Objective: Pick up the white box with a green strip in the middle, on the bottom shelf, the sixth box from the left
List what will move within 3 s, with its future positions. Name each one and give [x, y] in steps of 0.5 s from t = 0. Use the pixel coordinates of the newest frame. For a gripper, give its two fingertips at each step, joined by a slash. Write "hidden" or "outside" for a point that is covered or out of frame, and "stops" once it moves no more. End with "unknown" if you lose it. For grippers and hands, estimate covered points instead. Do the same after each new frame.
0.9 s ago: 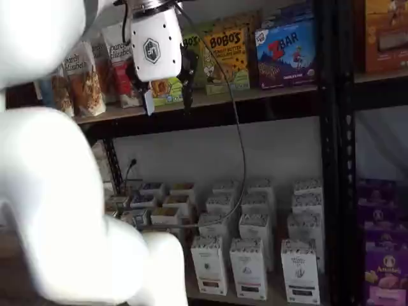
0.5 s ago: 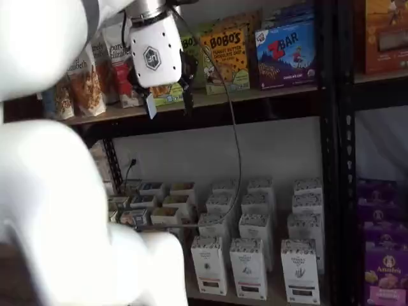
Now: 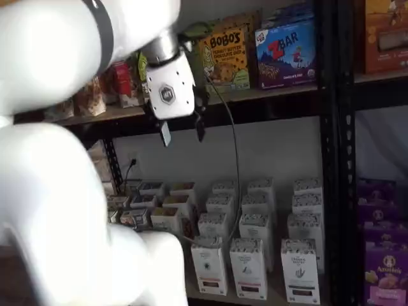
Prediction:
gripper: [169, 140]/[200, 135] [187, 168]/[217, 166] [207, 190]/[235, 189] [210, 212]/[238, 212] [220, 225]/[246, 225] [239, 236]/[264, 235] [256, 239]/[281, 238]

